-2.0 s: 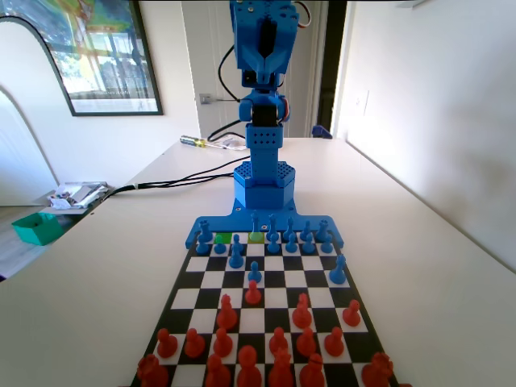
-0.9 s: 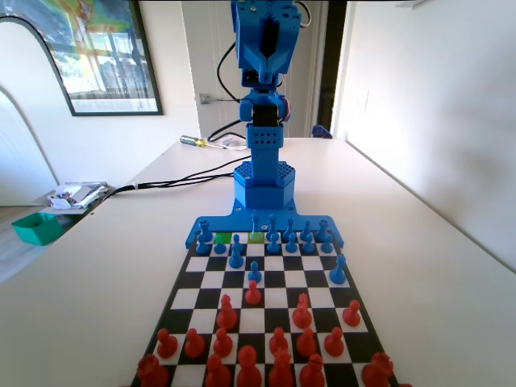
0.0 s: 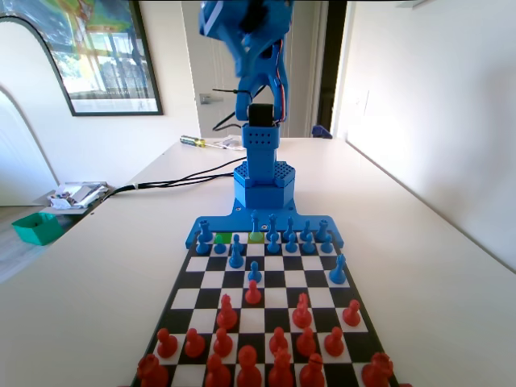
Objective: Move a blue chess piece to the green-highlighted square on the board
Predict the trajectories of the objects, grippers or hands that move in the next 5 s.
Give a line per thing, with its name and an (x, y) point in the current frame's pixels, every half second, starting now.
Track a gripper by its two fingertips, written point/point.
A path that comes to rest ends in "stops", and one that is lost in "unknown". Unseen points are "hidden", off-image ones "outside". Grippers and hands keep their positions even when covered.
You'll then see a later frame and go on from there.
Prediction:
gripper: (237, 105)/(237, 105) (205, 145)/(205, 145) (192, 180)/(192, 180) (198, 213)/(207, 209) (207, 222)/(217, 217) (200, 232)/(210, 227) (196, 239)/(207, 235) (200, 242)/(209, 238) (198, 241)/(208, 237) (200, 238)/(210, 233) (206, 241)/(216, 236)

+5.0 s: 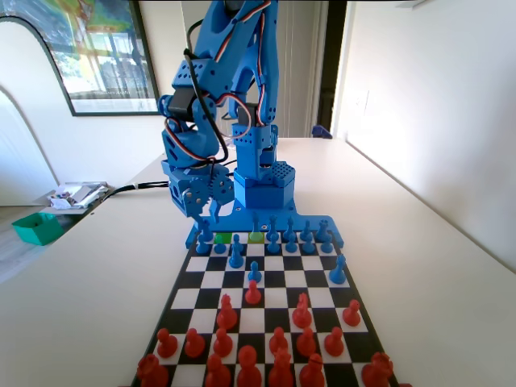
blue rook: (206, 231) (208, 229) (211, 227) (229, 221) (239, 226) (239, 229) stops
gripper: (206, 241)/(216, 236) (208, 243)/(216, 239) (207, 244)/(210, 243) (230, 234)/(233, 232) (240, 240)/(242, 238) (240, 242)/(242, 239) (238, 242)/(244, 235) (236, 215)/(243, 208) (252, 226)/(258, 219) (258, 231)/(263, 224) (255, 234)/(260, 227)

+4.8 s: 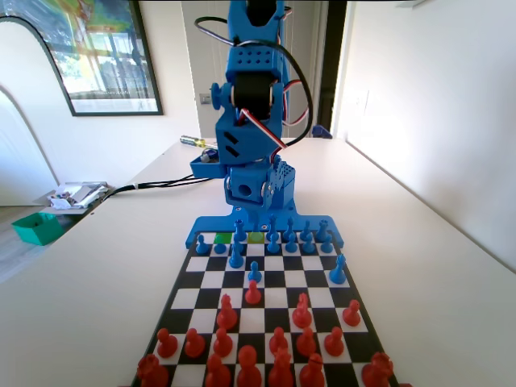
blue king: (256, 227) (256, 227) (254, 219) (241, 196) (221, 204) (220, 220) (221, 227) stops
gripper: (257, 232)/(261, 224) (255, 234)/(257, 232) (255, 229)/(256, 227) (243, 202)/(245, 200) (219, 210)/(221, 209) (219, 229)/(221, 228) (219, 234)/(223, 232) (222, 232)/(232, 225) (220, 184)/(225, 181) (251, 127)/(251, 127) (255, 109)/(255, 109)

